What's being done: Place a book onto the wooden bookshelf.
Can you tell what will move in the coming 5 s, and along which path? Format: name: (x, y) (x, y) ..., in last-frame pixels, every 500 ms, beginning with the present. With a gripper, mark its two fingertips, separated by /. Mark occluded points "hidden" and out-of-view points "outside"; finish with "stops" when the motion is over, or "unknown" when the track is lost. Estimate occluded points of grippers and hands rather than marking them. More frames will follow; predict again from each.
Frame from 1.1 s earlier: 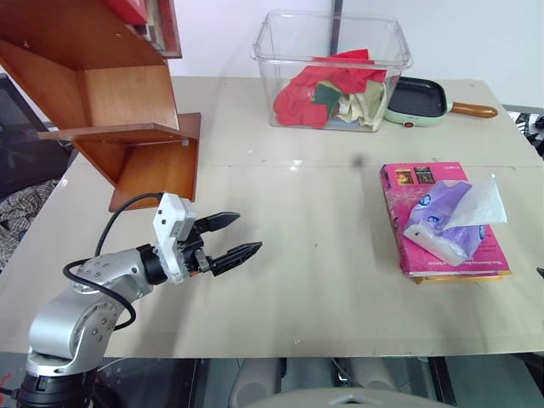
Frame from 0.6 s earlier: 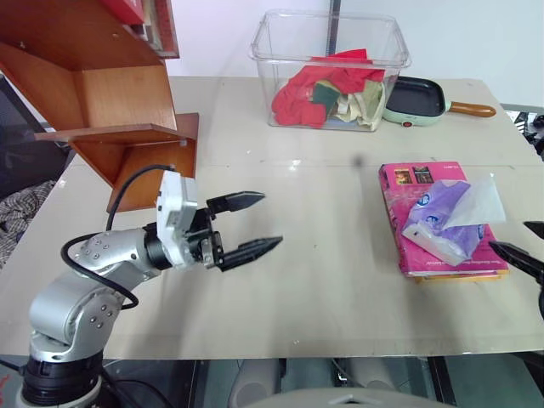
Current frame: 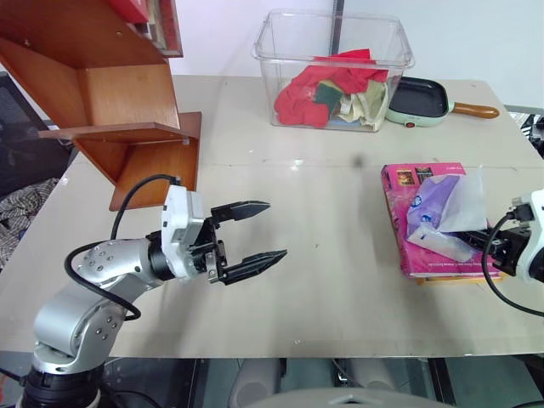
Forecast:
purple tissue pack: (444, 217) (521, 185) (535, 224) (527, 218) (535, 224) stops
pink book: (444, 219) (444, 219) (444, 219) (435, 215) (443, 218) (419, 220) (395, 224) (390, 225) stops
yellow paperback book: (451, 228) (451, 228) (451, 228) (444, 223) (450, 226) (427, 228) (404, 232) stops
left gripper: (270, 205)/(287, 252) (274, 207)/(290, 255) (282, 204)/(298, 254) (286, 206)/(299, 255) (280, 213)/(295, 261) (274, 218)/(289, 266) (266, 220)/(284, 264) (279, 223)/(293, 247) (307, 226)/(313, 221) (336, 226)/(348, 207) (343, 224)/(353, 210)
right gripper: (450, 217)/(442, 232) (524, 182)/(516, 196) outside outside (481, 208)/(479, 212) (459, 214)/(457, 218) (439, 213)/(438, 217) (462, 217)/(456, 239) (504, 225)/(490, 278) (502, 229)/(486, 280) (499, 226)/(482, 278)

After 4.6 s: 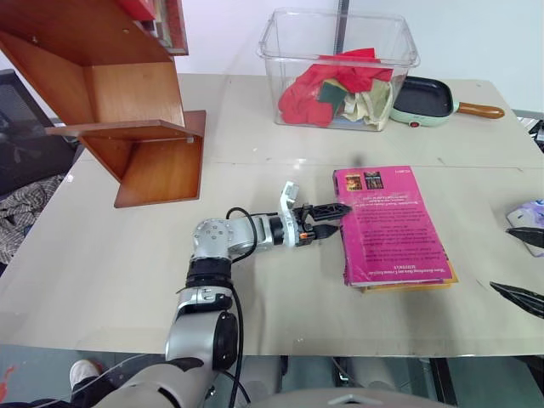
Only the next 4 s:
pink book: (390, 225) (390, 222) (373, 208) (300, 112) (213, 64) (102, 90) (101, 113) (110, 110) (116, 107)
left gripper: (339, 228)/(352, 208) (344, 223)/(353, 210) (333, 209)/(339, 201) (267, 112)/(274, 120) (185, 61)/(191, 81) (76, 76)/(78, 105) (107, 112)/(114, 158) (208, 165)/(230, 221) (216, 248)/(241, 282)
right gripper: (506, 230)/(490, 283) (497, 225)/(480, 276) (489, 217)/(471, 267) (466, 164)/(450, 212) (456, 124)/(440, 171) (465, 103)/(449, 150) (460, 124)/(450, 172) (464, 146)/(454, 191) (487, 192)/(469, 229)

